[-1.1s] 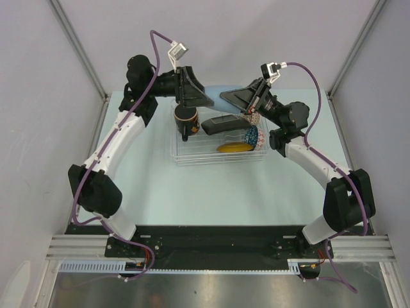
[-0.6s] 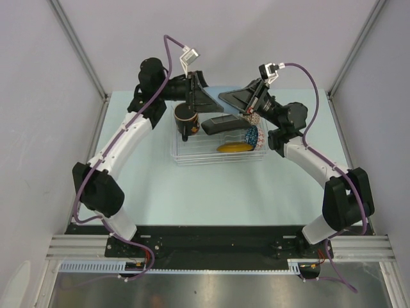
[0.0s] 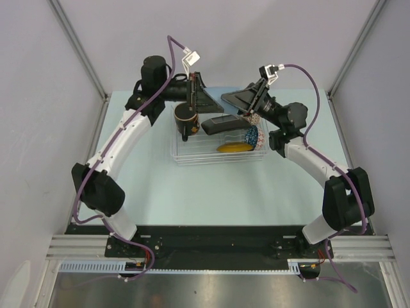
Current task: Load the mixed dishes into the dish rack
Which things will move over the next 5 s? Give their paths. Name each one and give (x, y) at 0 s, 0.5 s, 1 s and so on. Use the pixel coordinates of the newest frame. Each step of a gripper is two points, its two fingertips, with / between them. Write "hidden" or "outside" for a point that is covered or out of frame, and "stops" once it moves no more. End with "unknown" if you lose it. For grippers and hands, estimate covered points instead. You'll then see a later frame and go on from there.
light blue cup: (222, 99) (196, 110) (187, 125) (190, 135) (192, 140) (195, 144) (191, 145) stops
robot's left gripper: (222, 105)/(223, 109) (186, 104)/(193, 111) (173, 126)/(182, 136) (181, 132)/(188, 145) (182, 135)/(188, 148) (185, 140)/(190, 153) (184, 141)/(188, 154) (183, 144)/(186, 157) (184, 138)/(188, 156) (184, 137)/(188, 155) (182, 111)/(190, 132)
robot's right gripper: (222, 94)/(218, 96) (246, 94)/(244, 96) (250, 103)/(250, 104) (252, 107)/(253, 109) (254, 109)/(254, 111) (256, 111)/(257, 113) (256, 112)/(257, 115) (257, 113)/(257, 116) (256, 114)/(257, 117) (256, 115)/(258, 117) (254, 120)/(260, 124)

